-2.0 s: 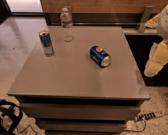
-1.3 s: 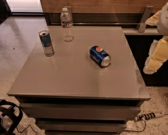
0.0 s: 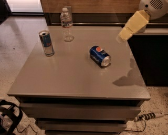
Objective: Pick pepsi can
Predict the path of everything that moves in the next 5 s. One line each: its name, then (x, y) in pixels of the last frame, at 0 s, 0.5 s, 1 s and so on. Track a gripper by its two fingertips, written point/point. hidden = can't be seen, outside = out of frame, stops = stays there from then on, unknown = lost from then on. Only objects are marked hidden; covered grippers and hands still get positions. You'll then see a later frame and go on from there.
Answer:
robot gripper: (119, 40)/(140, 16) (104, 36)/(131, 17) (97, 38)/(126, 22) (93, 44)/(123, 29) (89, 50)/(120, 36) (88, 49)/(118, 36) (85, 49)/(114, 36) (84, 50)/(112, 38) (83, 52)/(112, 40) (83, 54)/(112, 42) (83, 57)/(112, 46)

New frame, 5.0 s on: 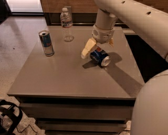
blue pepsi can: (100, 56) (100, 56) (100, 56) (97, 57) (96, 57) (96, 57) (97, 56) (101, 49) (104, 44) (105, 43) (105, 42)
robot gripper: (83, 57)/(112, 46) (82, 59)/(111, 49) (83, 61)/(108, 52) (87, 60)/(105, 52) (88, 60)/(103, 53) (88, 60)/(103, 52) (89, 58)/(104, 51) (93, 51)/(106, 44) (96, 46)/(107, 40) (97, 44)/(107, 38) (98, 43)/(106, 37)

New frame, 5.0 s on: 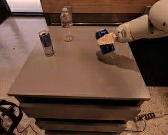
blue pepsi can: (105, 42) (104, 41) (103, 39) (100, 40) (100, 42) (100, 43) stops
robot gripper: (98, 43)/(106, 37) (97, 42)/(105, 36) (96, 41)/(103, 36) (94, 43)/(101, 36) (93, 44)/(100, 37) (94, 45)/(100, 39) (94, 46)/(101, 40) (95, 46)/(101, 40) (95, 47)/(101, 40) (94, 47)/(101, 40) (92, 50)/(101, 38)

